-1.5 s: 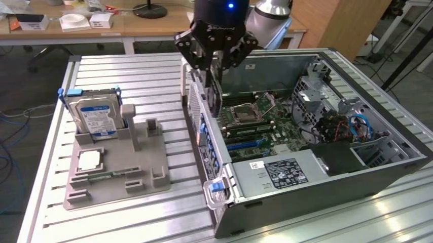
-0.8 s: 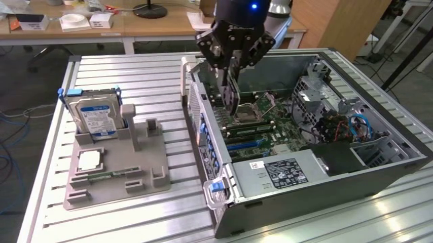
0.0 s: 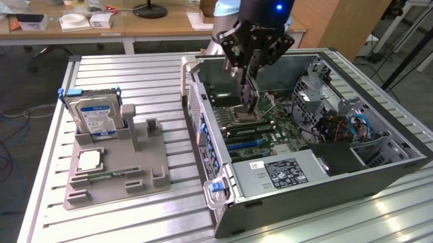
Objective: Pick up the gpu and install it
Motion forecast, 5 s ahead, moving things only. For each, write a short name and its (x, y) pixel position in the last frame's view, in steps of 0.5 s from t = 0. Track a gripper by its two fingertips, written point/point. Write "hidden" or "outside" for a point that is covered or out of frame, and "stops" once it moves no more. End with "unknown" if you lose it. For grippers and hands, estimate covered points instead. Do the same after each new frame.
graphics card with black cooler: (245, 84) (254, 83) (264, 81) (272, 80) (280, 79) (286, 78) stops
gripper: (248, 81)/(241, 81) (259, 80)/(251, 80) (269, 79)/(262, 79) (278, 78)/(271, 79) (287, 77)/(280, 78) (293, 77)/(286, 77) stops

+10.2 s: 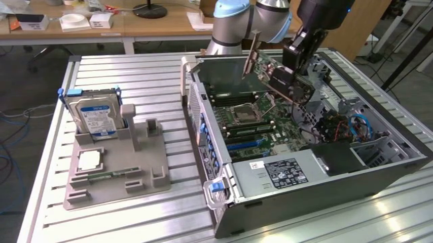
graphics card with black cooler: (280, 79) (279, 79) (279, 80) (278, 81) (277, 81) (276, 82) (276, 83) stops

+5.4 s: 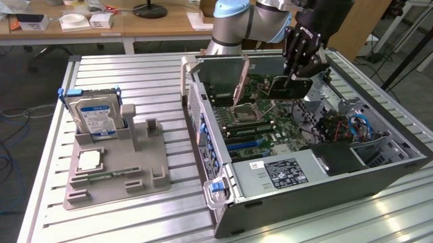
graphics card with black cooler: (275, 87) (275, 88) (276, 89) (276, 90) (274, 93) (272, 96) (270, 99) (268, 103) (266, 106) (264, 109) (262, 112)
gripper: (285, 81)/(288, 86) (285, 82)/(288, 87) (285, 82)/(289, 87) (286, 83)/(289, 87) (284, 86)/(288, 90) (283, 89)/(286, 94) (281, 92)/(284, 97) (277, 96)/(281, 101) (273, 100)/(276, 104) (272, 103)/(275, 107) (270, 106)/(274, 110)

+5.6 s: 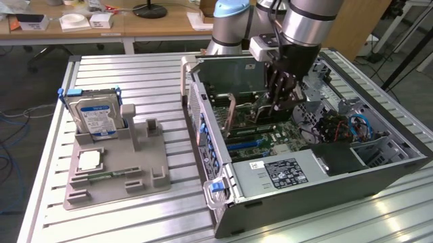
graphics card with black cooler: (259, 115) (257, 118) (255, 121) (252, 124) (249, 126) (246, 128) (245, 129) (245, 130) (243, 131) stops
gripper: (269, 109)/(272, 114) (268, 112)/(271, 117) (265, 115)/(268, 120) (262, 117)/(265, 122) (259, 120)/(262, 125) (257, 122)/(260, 127) (257, 123)/(259, 128) (256, 124)/(258, 129) (254, 125)/(257, 130) stops

